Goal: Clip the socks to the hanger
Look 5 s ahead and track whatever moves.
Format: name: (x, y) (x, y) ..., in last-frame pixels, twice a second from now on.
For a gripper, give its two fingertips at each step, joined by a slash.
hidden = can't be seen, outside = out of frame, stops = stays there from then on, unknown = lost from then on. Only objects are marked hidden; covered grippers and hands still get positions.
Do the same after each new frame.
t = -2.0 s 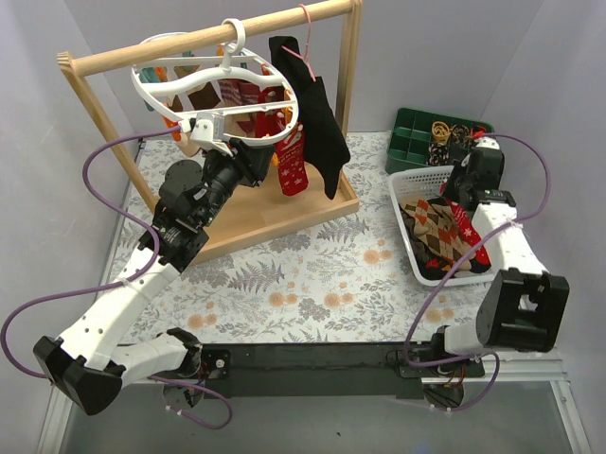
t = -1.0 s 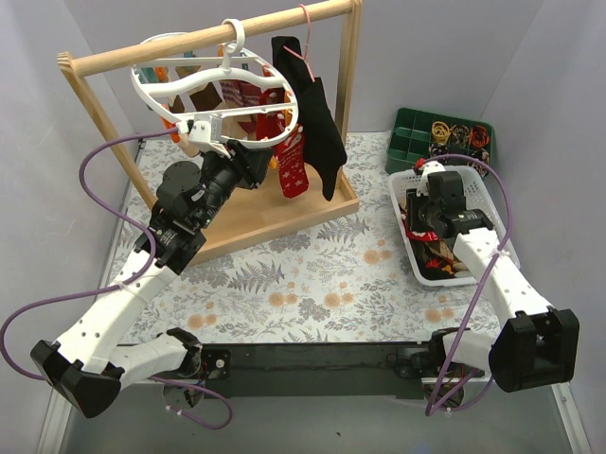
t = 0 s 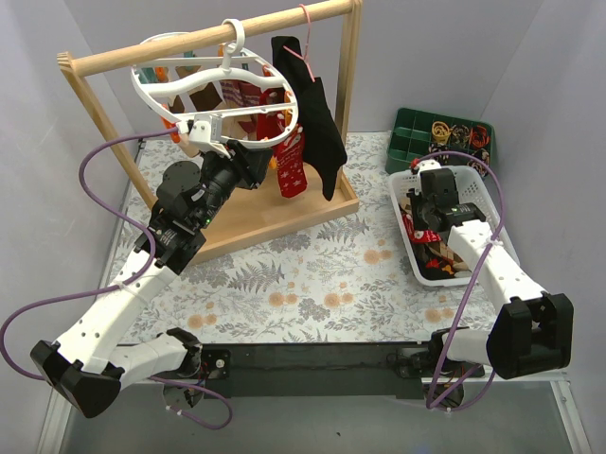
red patterned sock: (420, 232) (421, 231) (421, 233) (421, 234) (425, 231) (387, 205) (308, 233) (290, 204) (283, 193) stops
robot's right gripper: (417, 220)/(423, 219) (410, 217)/(416, 216) (411, 221)/(415, 221) (411, 224)/(414, 224) (416, 218)/(416, 218) (376, 191)/(376, 191) (309, 208)/(309, 208) (288, 190)/(288, 190) (282, 169)/(282, 169) (280, 164)/(280, 164) (278, 166)/(278, 166)

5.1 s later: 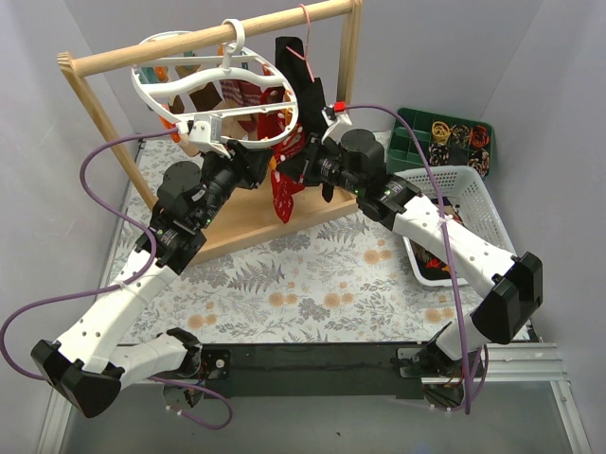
white round clip hanger: (215, 92) (215, 92) (215, 92) (215, 92) (214, 92) (214, 92) (214, 92) (214, 91) (217, 87) stops
robot's left gripper: (260, 148)/(269, 148) (260, 147)/(269, 148) (260, 148)/(269, 149) (260, 148)/(269, 148) (259, 147)/(269, 147) (260, 147)/(270, 148) (260, 148)/(270, 148) (260, 150)/(270, 150) (244, 149)/(252, 147) stops

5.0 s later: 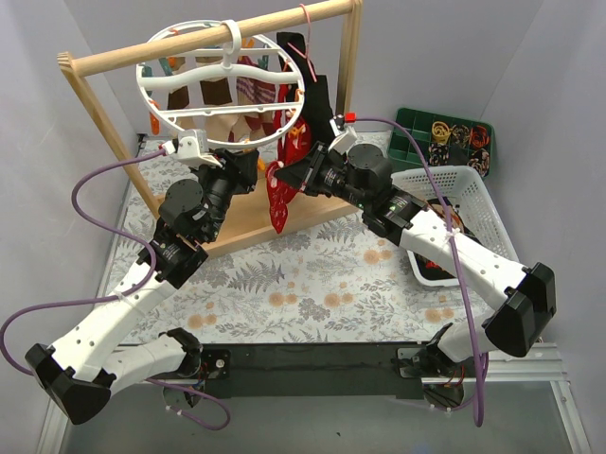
red patterned sock: (278, 196) (276, 197) (276, 195) (275, 194) (277, 194) (256, 187) (258, 184) (264, 182) (277, 187) (270, 176) (313, 146)
white round clip hanger: (221, 85) (224, 84) (222, 84) (223, 84) (223, 84) (223, 93) (224, 94) (224, 95) (225, 95) (227, 95) (238, 95)
robot's left gripper: (246, 150)/(254, 149) (248, 151)/(256, 150) (250, 152)/(258, 150) (251, 152)/(259, 151) (252, 153)/(260, 152) (241, 154)/(270, 153) (220, 174)/(252, 174) (216, 209)/(250, 206) (201, 233)/(232, 225) (193, 232)/(225, 222) (204, 205)/(235, 198)
robot's right gripper: (275, 172)/(275, 172) (273, 171)/(273, 171) (271, 169)/(271, 169) (270, 166)/(270, 166) (269, 164)/(269, 164) (271, 160)/(276, 161) (295, 169)/(310, 163) (308, 186)/(327, 171) (257, 160)/(278, 141) (263, 132)/(277, 126) (322, 111)/(333, 109)

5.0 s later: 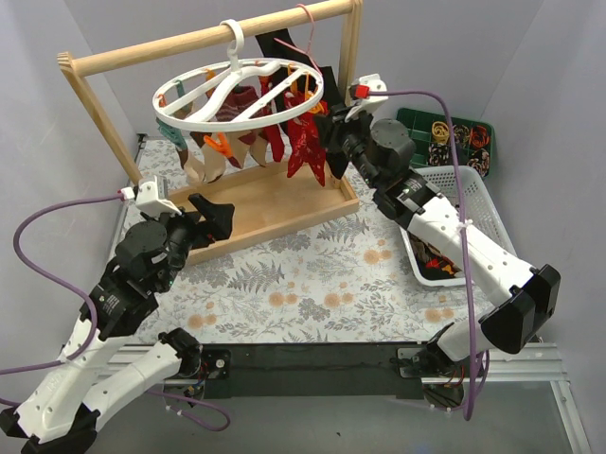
red patterned sock: (313, 147) (313, 139) (313, 138) (313, 141) (326, 149) (309, 145) (324, 145) (310, 148) (319, 149) stops
robot's left gripper: (200, 211)/(232, 204) (232, 168)/(262, 166) (213, 134)/(240, 130) (222, 133)/(235, 131) (231, 131)/(242, 130) (244, 139)/(253, 138) (241, 146)/(251, 144) (236, 148)/(246, 146) stops
robot's right gripper: (314, 115)/(325, 112) (328, 107)/(339, 104) (327, 108)/(338, 105) (330, 109)/(340, 106) (339, 117)/(358, 110) (365, 155)/(393, 144) (419, 197)/(444, 198) (412, 196)/(426, 196) (406, 212)/(413, 211) (418, 196)/(418, 196) (414, 195)/(414, 195)

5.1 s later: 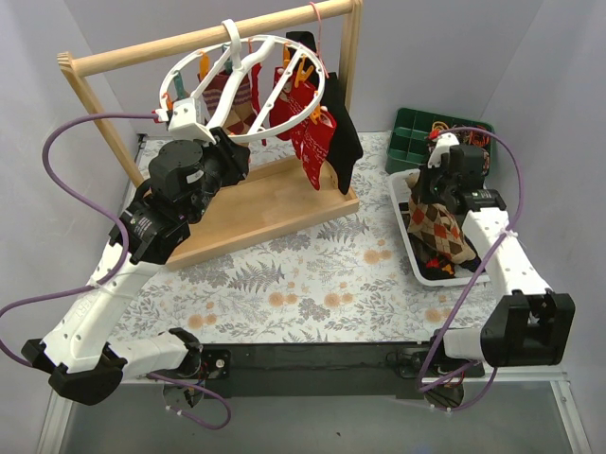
beige argyle sock: (435, 221) (428, 218) (418, 210) (435, 215) (435, 244) (433, 243) (436, 238) (438, 235) (435, 239) (438, 234) (443, 215)
robot's right gripper: (415, 189)/(415, 189) (405, 212)/(405, 212) (406, 181)/(406, 181) (440, 184)/(440, 184) (428, 231)/(429, 231) (436, 226)/(439, 226) (440, 222)/(442, 222) (447, 201)/(447, 201) (426, 253)/(426, 253) (449, 193)/(449, 193) (442, 213)/(442, 213)

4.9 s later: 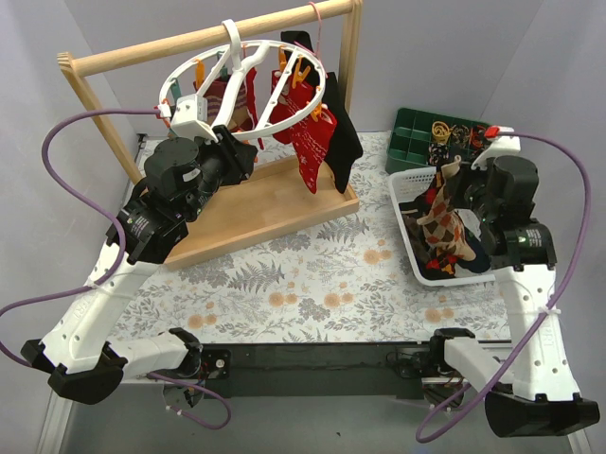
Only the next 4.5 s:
beige argyle sock: (443, 211) (443, 247) (442, 247) (441, 246) (445, 229) (449, 212) (449, 215) (453, 193) (440, 171) (370, 182)
robot's right gripper: (449, 181)/(449, 181) (438, 240)/(452, 245) (432, 233)/(450, 237) (432, 243)/(444, 245) (451, 210)/(451, 210) (447, 215)/(447, 215) (458, 238)/(461, 239) (467, 204)/(467, 204) (461, 134)/(461, 134) (378, 150)/(378, 150)

